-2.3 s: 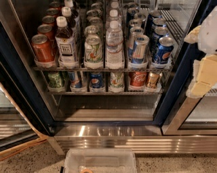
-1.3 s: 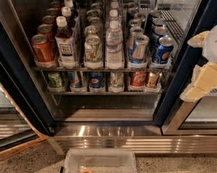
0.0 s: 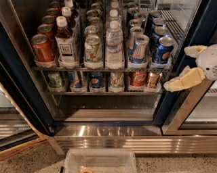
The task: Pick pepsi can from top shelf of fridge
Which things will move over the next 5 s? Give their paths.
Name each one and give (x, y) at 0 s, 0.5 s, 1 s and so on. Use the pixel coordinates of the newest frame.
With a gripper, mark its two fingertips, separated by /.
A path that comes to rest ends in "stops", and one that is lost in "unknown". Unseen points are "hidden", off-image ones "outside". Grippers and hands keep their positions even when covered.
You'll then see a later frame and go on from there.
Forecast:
robot gripper: (165, 86)/(185, 50) (153, 83)/(179, 49) (142, 81)/(172, 48) (135, 77)/(170, 46) (137, 70)/(176, 42) (139, 63)/(181, 37) (142, 59)/(184, 35) (143, 60)/(184, 36) (138, 69)/(180, 45) (134, 69)/(176, 50) (133, 63)/(174, 47)

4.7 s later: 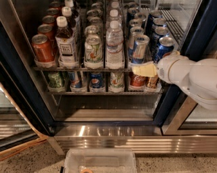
robot gripper: (133, 69)/(174, 52) (133, 63)/(174, 47) (135, 63)/(175, 48) (137, 65)/(176, 49) (137, 67)/(178, 48) (138, 69)/(180, 48) (140, 70)/(176, 51) (141, 71)/(176, 56) (142, 70)/(176, 56) (142, 68)/(176, 55) (142, 64)/(177, 52)

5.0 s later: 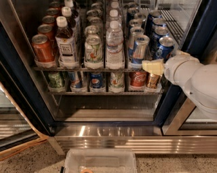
robot gripper: (142, 64)/(177, 52) (144, 60)/(178, 47) (145, 57)/(179, 44) (145, 55)/(178, 44) (145, 54)/(178, 42) (145, 52)/(177, 42) (145, 51)/(176, 42) (149, 50)/(173, 44) (152, 49)/(173, 44) (151, 48)/(173, 43) (151, 46)/(173, 42)

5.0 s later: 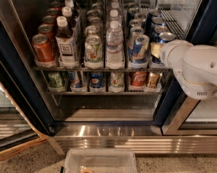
blue pepsi can: (163, 48) (164, 48) (164, 47) (163, 47) (163, 46) (167, 39) (170, 33) (195, 11) (215, 5) (211, 6) (209, 9)
blue pepsi can: (158, 40) (159, 41) (160, 44) (162, 48) (163, 51) stops
robot gripper: (151, 46)/(173, 42) (152, 46)/(174, 42) (150, 46)/(176, 40) (146, 45)/(178, 38) (143, 45)/(180, 36) (145, 38)/(187, 28) (145, 32)/(191, 22) outside outside outside outside

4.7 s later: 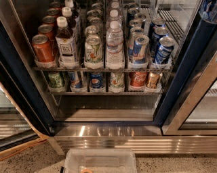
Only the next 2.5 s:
blue pepsi can: (210, 7) (209, 10) (208, 13) (199, 26) (175, 58) (150, 90)

